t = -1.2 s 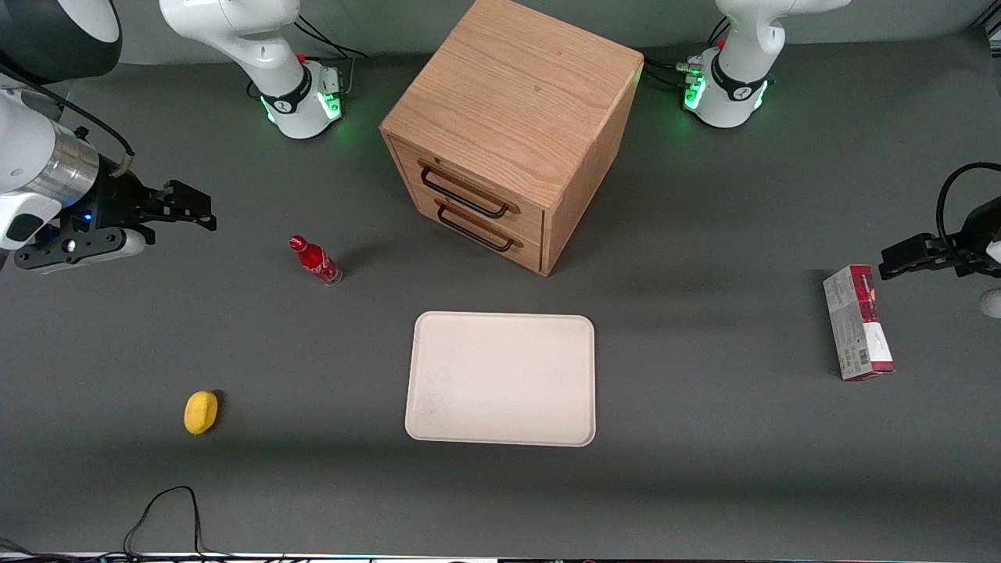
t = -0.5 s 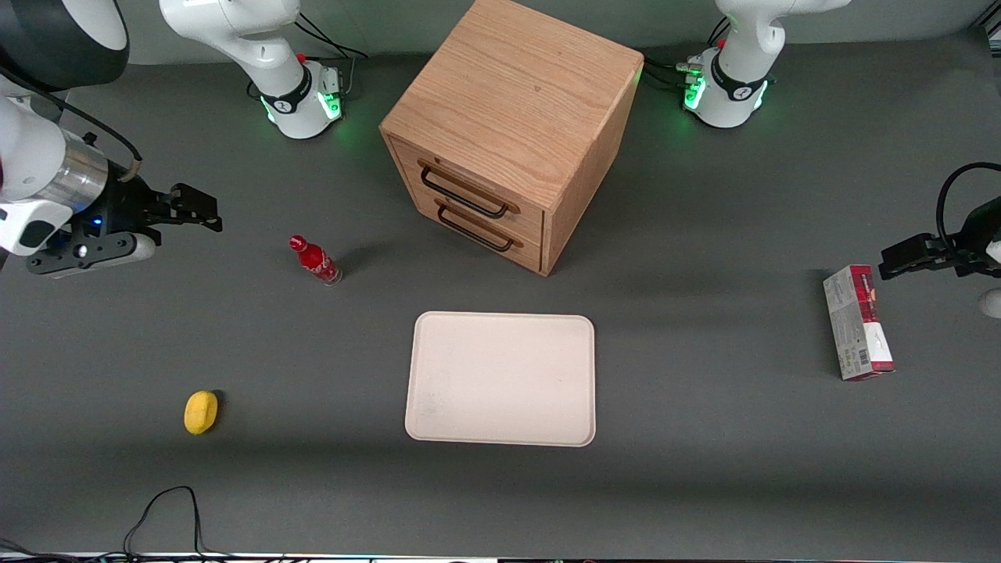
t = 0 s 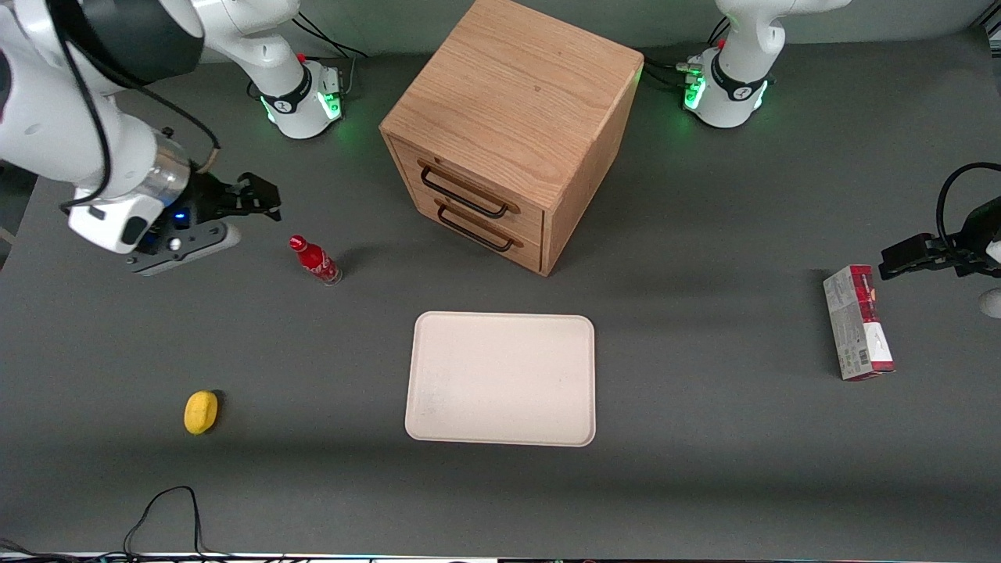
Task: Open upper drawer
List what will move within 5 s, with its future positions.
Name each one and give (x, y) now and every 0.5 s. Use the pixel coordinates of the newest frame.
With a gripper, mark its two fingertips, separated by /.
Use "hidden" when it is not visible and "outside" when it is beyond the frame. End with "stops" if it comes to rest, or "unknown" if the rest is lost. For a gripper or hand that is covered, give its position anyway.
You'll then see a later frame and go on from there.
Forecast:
wooden upper drawer with black handle: (500, 142) (500, 142) (500, 142) (500, 142) (500, 142) (500, 142) (500, 142) (494, 152) (487, 163) (476, 179) (466, 196)
gripper: (222, 236)/(277, 216) (334, 246)/(382, 215) (422, 236)/(457, 198) (432, 238)/(464, 199) (432, 238)/(463, 199) (437, 233)/(468, 194) (436, 233)/(467, 195) (432, 238)/(464, 200) (417, 261)/(449, 224) (400, 276)/(434, 241) (388, 296)/(423, 261)

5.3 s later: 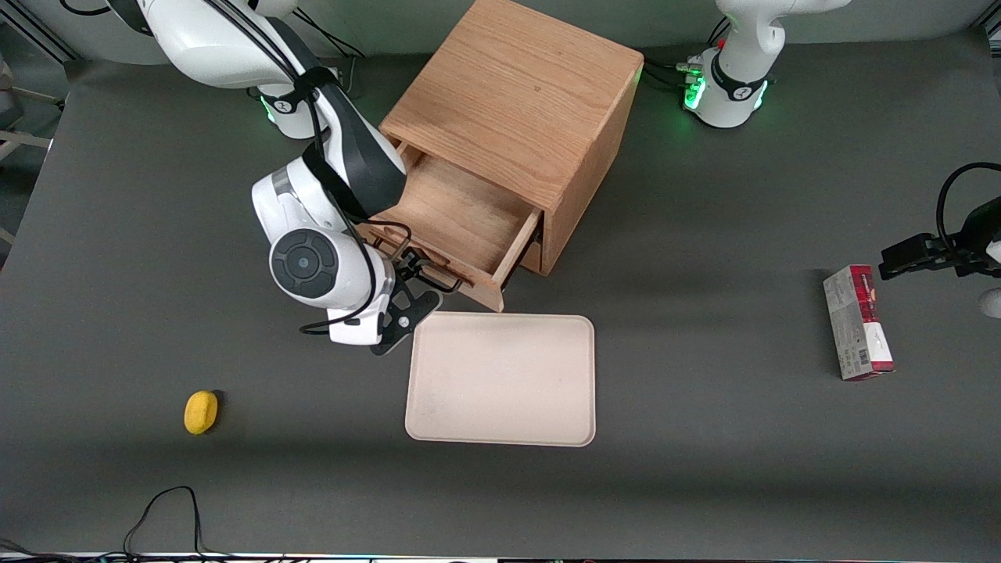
wooden upper drawer with black handle: (460, 205) (448, 223) (438, 237) (433, 246) (429, 251) stops
gripper: (381, 306)/(418, 272) (369, 325)/(408, 292) (358, 341)/(397, 308) (344, 354)/(385, 323) (341, 358)/(382, 327) (337, 362)/(378, 332) (331, 357)/(373, 325) (296, 318)/(341, 283) (186, 263)/(238, 236) (164, 243)/(216, 225) (148, 243)/(202, 231)

